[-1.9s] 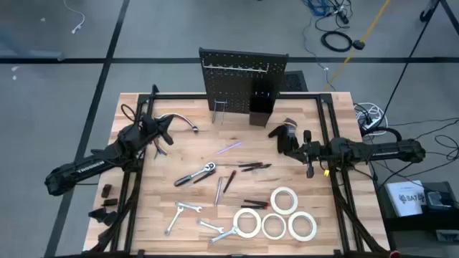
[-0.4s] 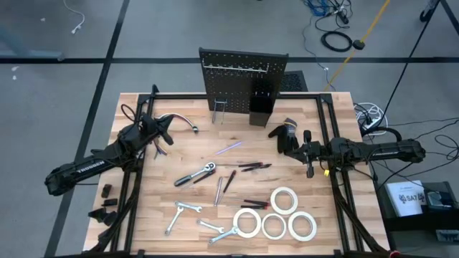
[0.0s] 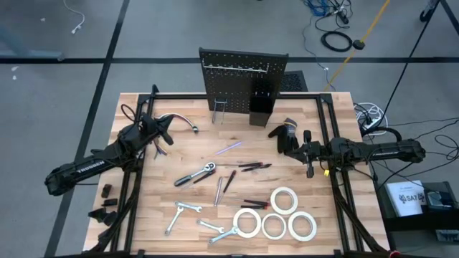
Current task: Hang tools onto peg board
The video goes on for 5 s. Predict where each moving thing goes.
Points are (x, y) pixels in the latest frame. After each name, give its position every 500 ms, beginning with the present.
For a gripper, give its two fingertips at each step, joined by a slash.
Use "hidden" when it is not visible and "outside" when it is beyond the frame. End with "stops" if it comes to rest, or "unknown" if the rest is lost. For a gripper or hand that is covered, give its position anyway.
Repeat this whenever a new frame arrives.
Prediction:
robot's left gripper: (174, 117)/(174, 117) (174, 117)/(174, 117) (174, 117)/(174, 117) (174, 117)/(174, 117) (174, 117)/(174, 117) (176, 118)/(176, 118) (179, 121)/(179, 121) (183, 129)/(183, 129) (191, 147)/(191, 149) (197, 166)/(197, 169) (198, 169)/(199, 175)
robot's right gripper: (285, 154)/(285, 154) (285, 154)/(285, 154) (285, 155)/(285, 155) (285, 154)/(285, 154) (285, 154)/(285, 154) (287, 146)/(287, 146) (286, 140)/(287, 136) (267, 146)/(268, 141) (254, 167)/(254, 161) stops

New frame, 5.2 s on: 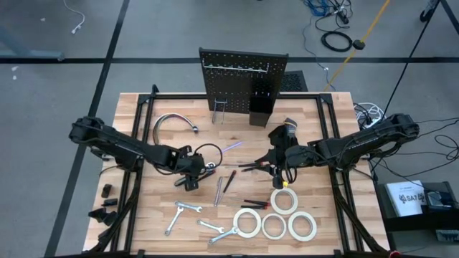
ratchet wrench: (195, 174) (196, 170) (196, 166) (219, 141) (248, 117) (259, 109) (260, 108) (260, 107) (256, 107) (253, 105) (255, 103)
black and red screwdriver: (200, 179) (198, 186) (197, 193) (193, 198) stops
robot's left gripper: (198, 167)/(199, 174) (198, 168)/(199, 175) (200, 166)/(200, 167) (229, 142)/(230, 143) (257, 110)/(258, 111) (266, 99)/(267, 100) (268, 97)/(269, 98) (263, 97)/(267, 102) (251, 98)/(254, 105) (244, 100)/(246, 106) (239, 103)/(241, 110)
robot's right gripper: (255, 168)/(255, 162) (256, 168)/(256, 162) (256, 166)/(256, 161) (273, 164)/(274, 159) (273, 157)/(275, 153) stops

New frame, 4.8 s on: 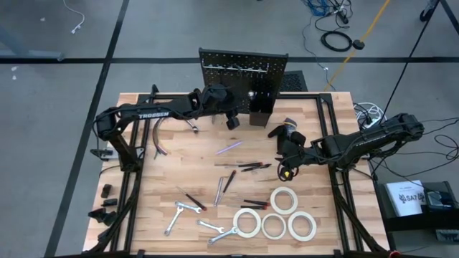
silver pen: (218, 191) (218, 191) (218, 191) (218, 191) (218, 191) (218, 191) hidden hidden hidden (239, 164) (252, 147)
robot's left gripper: (241, 101)/(243, 108) (234, 114)/(235, 121) (212, 155)/(212, 162) (215, 173)/(216, 178) (226, 175)/(229, 180) (214, 178)/(218, 182) (216, 187)/(220, 191) (216, 187)/(220, 192) (215, 186)/(215, 186) (225, 169)/(226, 169) (255, 143)/(255, 143)
robot's right gripper: (276, 158)/(277, 154) (276, 163)/(277, 158) (260, 163)/(261, 158) (248, 173)/(248, 168) (252, 176)/(252, 171) (255, 176)/(255, 171) (255, 176)/(255, 171) (255, 176)/(255, 171) (256, 175)/(257, 170) (272, 158)/(273, 153) (277, 145)/(280, 141)

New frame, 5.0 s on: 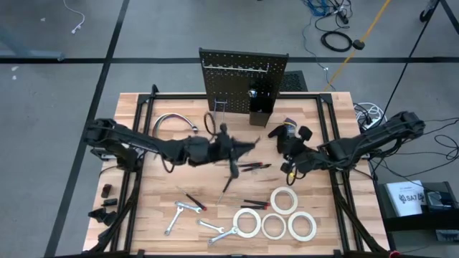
silver pen: (252, 147) (258, 113) (261, 103) (260, 105) (260, 107) hidden hidden hidden hidden hidden hidden
purple pen: (229, 148) (229, 148) (229, 148) (229, 148) (229, 148) (229, 148) (229, 148) (229, 148) (229, 148) (229, 149) (248, 156)
robot's left gripper: (255, 143)/(255, 143) (259, 112)/(259, 112) (263, 101)/(263, 101) (262, 97)/(262, 98) (257, 92)/(261, 97) (256, 111)/(259, 118) (223, 149)/(225, 156) (225, 142)/(227, 148) (226, 145)/(228, 150) (226, 153)/(226, 154) (235, 149)/(235, 149)
robot's right gripper: (277, 145)/(280, 141) (280, 141)/(283, 137) (280, 142)/(283, 137) (279, 143)/(282, 138) (279, 144)/(282, 140) (277, 151)/(280, 147) (273, 155)/(274, 151) stops

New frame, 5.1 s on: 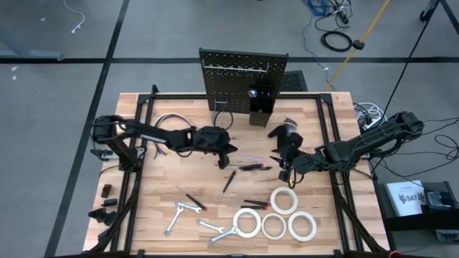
robot's left gripper: (237, 149)/(237, 149) (244, 156)/(244, 158) (245, 154)/(245, 160) (244, 152)/(244, 157) (244, 151)/(244, 156) (244, 149)/(245, 154) (244, 149)/(245, 154) (244, 149)/(245, 154) (244, 148)/(244, 153) (247, 151)/(247, 156) (249, 151)/(249, 157)

